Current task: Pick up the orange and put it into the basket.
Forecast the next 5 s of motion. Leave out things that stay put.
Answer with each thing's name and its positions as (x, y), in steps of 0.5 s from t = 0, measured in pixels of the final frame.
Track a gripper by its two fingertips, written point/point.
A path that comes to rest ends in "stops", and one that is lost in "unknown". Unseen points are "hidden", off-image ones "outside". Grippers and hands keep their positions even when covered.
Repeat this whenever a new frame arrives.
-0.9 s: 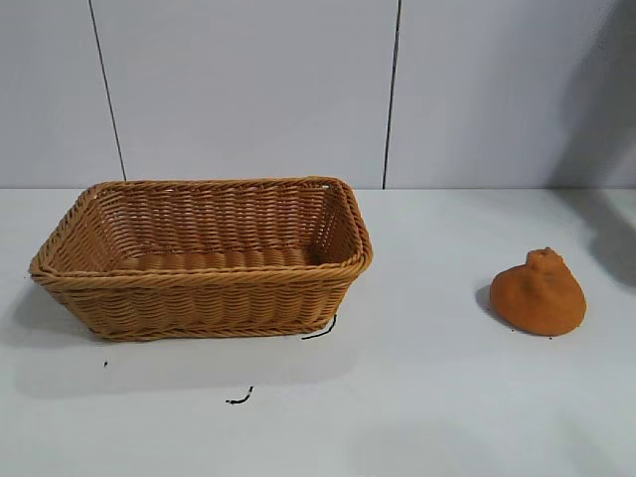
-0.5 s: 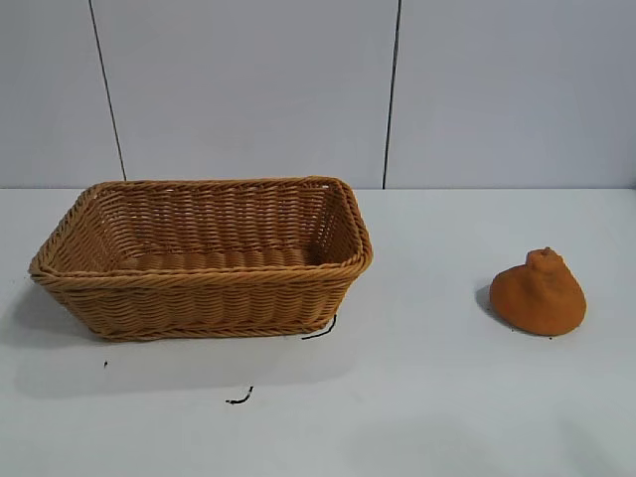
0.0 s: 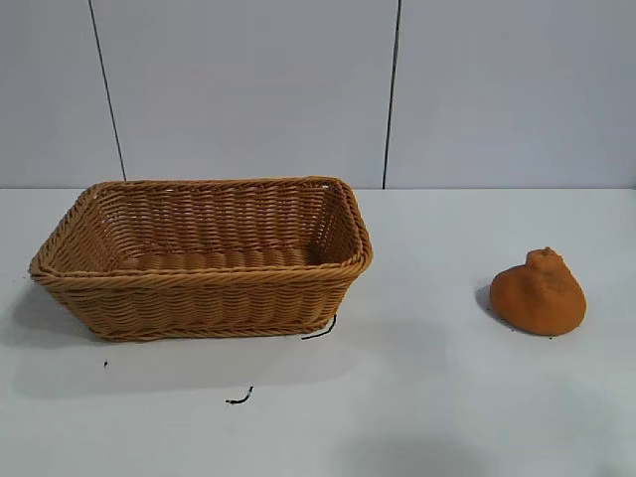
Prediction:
orange with a knobby top: (538, 294) (538, 294) (538, 293) (538, 292) (536, 165) (485, 77) (293, 90) (236, 232) (234, 253) stops
black robot gripper: outside outside outside (514, 302)/(582, 294) (525, 174)/(573, 153) (475, 86)/(520, 60) (285, 104)/(328, 76) (228, 241)/(267, 217) (209, 198)/(294, 182) (385, 156)/(467, 150) (478, 133)/(560, 136)

